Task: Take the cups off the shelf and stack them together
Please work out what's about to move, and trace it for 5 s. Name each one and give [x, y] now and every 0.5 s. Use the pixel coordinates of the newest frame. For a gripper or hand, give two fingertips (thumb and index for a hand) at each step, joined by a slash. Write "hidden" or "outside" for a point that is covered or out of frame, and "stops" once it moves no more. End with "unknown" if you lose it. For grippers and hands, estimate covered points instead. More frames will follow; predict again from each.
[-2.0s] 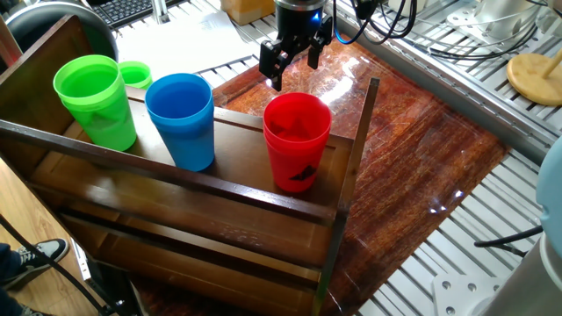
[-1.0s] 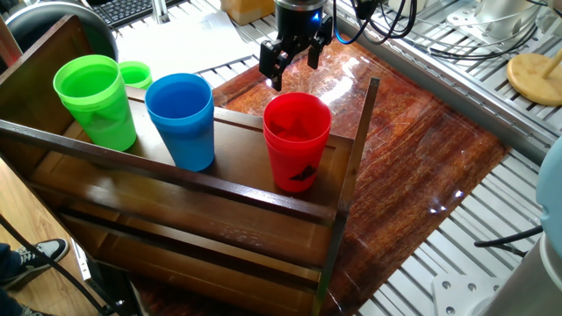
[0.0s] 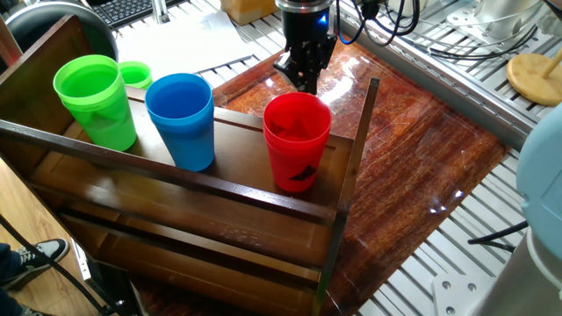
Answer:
human hand: outside outside outside outside outside outside [3, 22]/[167, 104] [167, 18]/[279, 75] [255, 57]/[322, 112] [205, 9]/[299, 76] [246, 11]/[312, 74]
gripper: [304, 98]/[312, 93] [310, 97]/[311, 96] [304, 72]/[304, 72] [283, 59]/[284, 59] [273, 62]/[273, 61] [267, 61]/[268, 61] [268, 60]/[268, 60] [263, 54]/[264, 54] [276, 58]/[276, 58] [284, 56]/[284, 56] [284, 57]/[284, 56]

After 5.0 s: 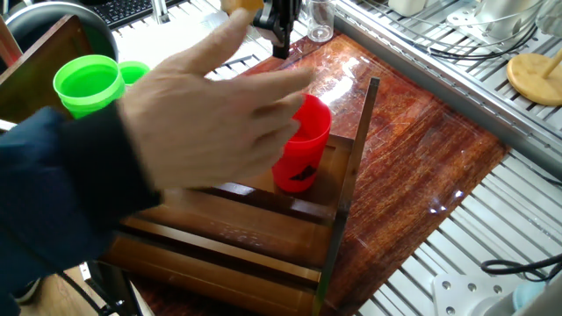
gripper: [282, 57]/[283, 57] [285, 59]/[286, 59] [283, 57]/[284, 56] [282, 57]/[282, 57] [278, 57]/[278, 56] [272, 59]/[272, 59] [255, 56]/[255, 56] [264, 51]/[265, 50] [276, 41]/[276, 41] [282, 43]/[282, 42] [280, 58]/[290, 48]

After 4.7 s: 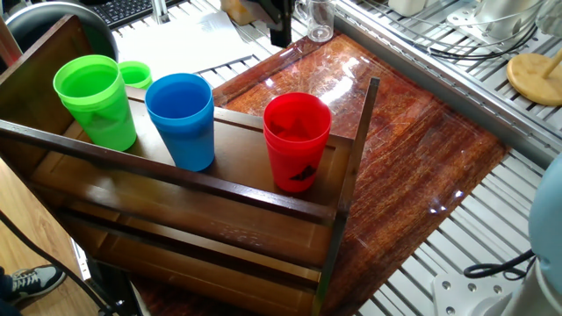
gripper: [284, 47]/[284, 46] [277, 61]/[289, 49] [272, 68]/[283, 54] [278, 77]/[286, 62] [281, 80]/[288, 65] [282, 79]/[287, 63] [285, 82]/[290, 66] [288, 91]/[292, 74] [288, 98]/[292, 81] [293, 100]/[296, 83] [296, 99]/[299, 82]

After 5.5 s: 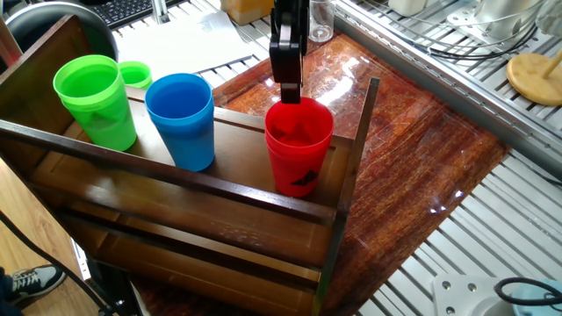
red plastic cup: [299, 144] [298, 144] [294, 141] [291, 137] [288, 136] [288, 108] [287, 80] [288, 52] [300, 64] [304, 82] [307, 103]
gripper: [293, 104]/[296, 87] [293, 107]/[295, 90] [292, 110]/[294, 95] [290, 112]/[291, 101] [294, 108]/[294, 107] [295, 92]/[295, 91] [288, 53]/[288, 53] [283, 25]/[283, 24] [295, 43]/[294, 42] [298, 64]/[297, 63] [301, 89]/[300, 89]

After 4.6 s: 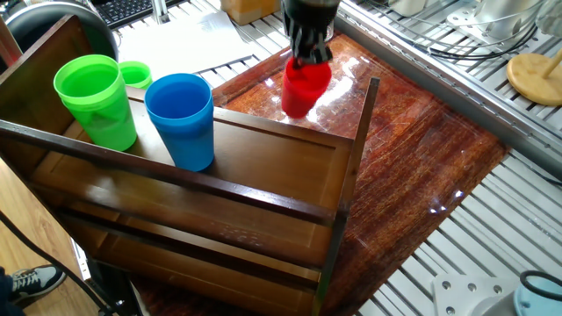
red plastic cup: [305, 86] [307, 107] [316, 110] [324, 113] [330, 115] [331, 122] [331, 126] [332, 125] [332, 124] [329, 121] [327, 119]
gripper: [298, 68]/[298, 67] [301, 91]/[301, 90] [311, 97]/[310, 96] [329, 100]/[329, 100] [323, 101]/[323, 101] [323, 109]/[323, 108] [327, 114]/[324, 110] [333, 116]/[326, 104] [336, 112]/[328, 100] [337, 105]/[330, 93] [340, 104]/[339, 103]

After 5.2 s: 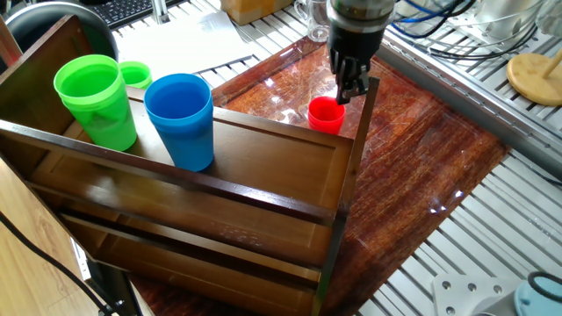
gripper: [343, 103]/[343, 103] [344, 96]/[344, 95] [337, 91]/[337, 91] [325, 89]/[325, 88] [320, 77]/[320, 76] [296, 64]/[296, 64] [263, 93]/[268, 75] [249, 114]/[259, 98] [259, 107]/[261, 104] [248, 92]/[248, 91] [247, 86]/[248, 85]

